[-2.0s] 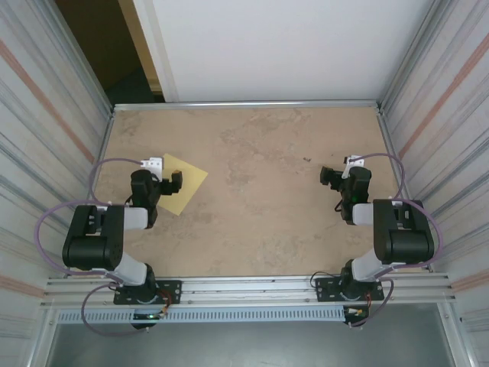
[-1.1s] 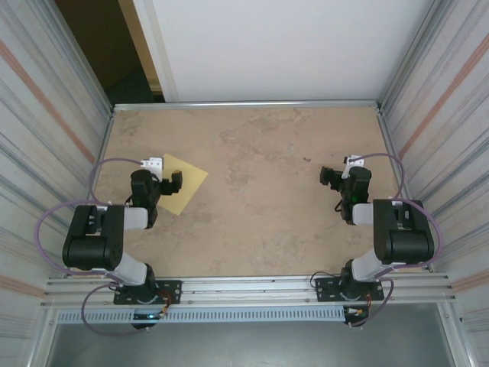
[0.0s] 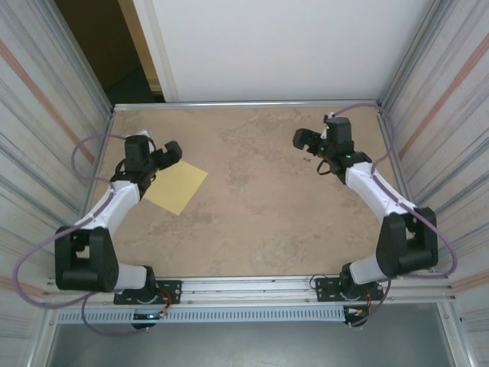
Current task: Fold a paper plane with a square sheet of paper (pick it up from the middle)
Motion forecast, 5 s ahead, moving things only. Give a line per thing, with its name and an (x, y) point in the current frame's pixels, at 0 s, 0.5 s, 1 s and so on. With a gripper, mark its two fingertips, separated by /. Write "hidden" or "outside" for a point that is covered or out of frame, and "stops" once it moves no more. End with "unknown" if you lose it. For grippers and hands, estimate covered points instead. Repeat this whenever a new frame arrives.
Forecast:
yellow square sheet of paper: (172, 183) (172, 183) (186, 178) (236, 190) (245, 199) (247, 201) (246, 200) (244, 197) (236, 196) (233, 198) (232, 173)
robot's left gripper: (153, 158)/(176, 148) (163, 180)/(182, 166) (180, 174)/(198, 162) (232, 183)/(247, 181) (233, 183)/(246, 181) (228, 192)/(236, 189) (227, 198)/(237, 193) (227, 197)/(239, 189) (225, 197)/(238, 189) (224, 199)/(231, 195) (227, 175)/(230, 172)
robot's right gripper: (299, 136)/(323, 143) (273, 154)/(295, 163) (273, 153)/(294, 162) (276, 155)/(297, 165) (262, 174)/(277, 180) (260, 190)/(269, 193) (262, 195)/(271, 198) (256, 193)/(265, 196) (241, 192)/(249, 195) (240, 192)/(247, 196) (262, 162)/(272, 171)

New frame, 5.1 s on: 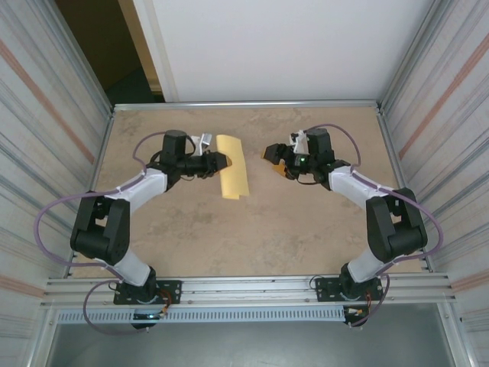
yellow square sheet of paper: (232, 167) (240, 156) (242, 157) (253, 159) (276, 158) (262, 176) (246, 192) stops
robot's left gripper: (229, 166)/(232, 164) (235, 153)/(237, 150) (235, 158)/(237, 155) (235, 160)/(236, 158) (215, 174)/(223, 163) (212, 181)/(222, 169) (222, 190)/(232, 181) (231, 194)/(241, 187) (232, 195)/(242, 191) (234, 196)/(242, 193) (234, 199)/(242, 197)
robot's right gripper: (261, 156)/(272, 166) (244, 148)/(253, 155) (250, 150)/(254, 155) (253, 154)/(253, 154) (284, 150)/(284, 151) (258, 163)/(258, 163) (247, 185)/(247, 186) (248, 186)/(248, 186) (249, 185)/(249, 186) (250, 188)/(254, 191) (269, 186)/(277, 192)

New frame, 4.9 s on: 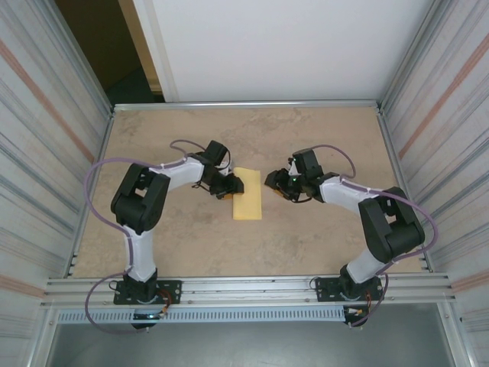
robot's right gripper: (266, 183)/(274, 189) (273, 187)/(281, 193) (272, 188)/(281, 195) (272, 188)/(281, 195) (272, 189)/(280, 195) (270, 190)/(278, 196) (262, 190)/(269, 195) (254, 191)/(255, 193) (253, 195)/(254, 196) stops

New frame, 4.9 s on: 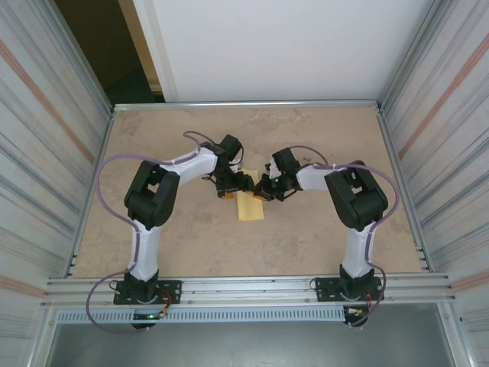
robot's left gripper: (233, 197)/(250, 194) (238, 183)/(246, 181) (249, 196)/(251, 196) (250, 198)/(251, 197) (246, 199)/(247, 198) (226, 199)/(227, 199) (243, 193)/(244, 192) (223, 188)/(224, 187) (239, 187)/(240, 187) (230, 191)/(230, 190) (233, 185)/(234, 184)

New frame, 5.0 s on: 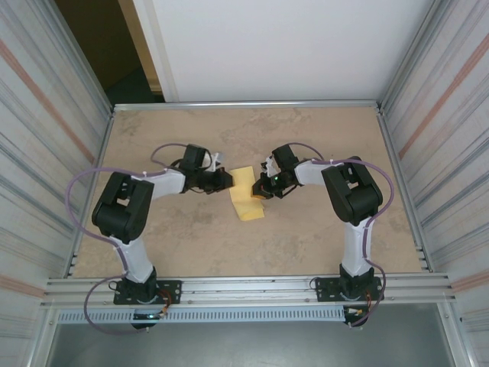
robot's left gripper: (234, 185)/(235, 184) (234, 190)/(235, 189) (236, 181)/(236, 181) (236, 181)/(237, 180) (220, 168)/(220, 167) (237, 177)/(238, 176) (232, 175)/(233, 174) (223, 166)/(224, 165) (244, 196)/(245, 196) (241, 207)/(242, 207) (223, 203)/(224, 203)

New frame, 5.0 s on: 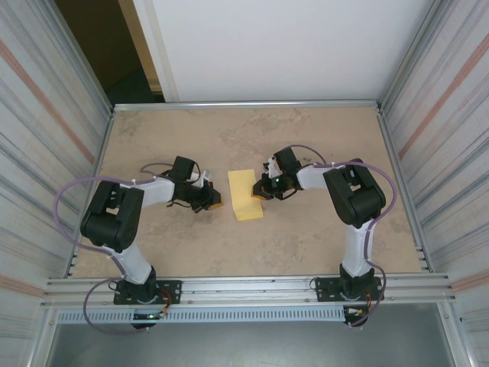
robot's left gripper: (223, 204)/(224, 203) (246, 203)/(247, 203) (243, 212)/(243, 212) (230, 223)/(231, 223) (235, 198)/(238, 197) (240, 193)/(248, 189) stops
robot's right gripper: (254, 197)/(254, 197) (254, 197)/(254, 197) (254, 197)/(254, 197) (254, 197)/(254, 197) (255, 194)/(259, 196) (274, 193)/(287, 201) (273, 196)/(287, 205) (261, 205)/(271, 212) (257, 213)/(266, 218) (257, 215)/(266, 220) (257, 217)/(265, 221)

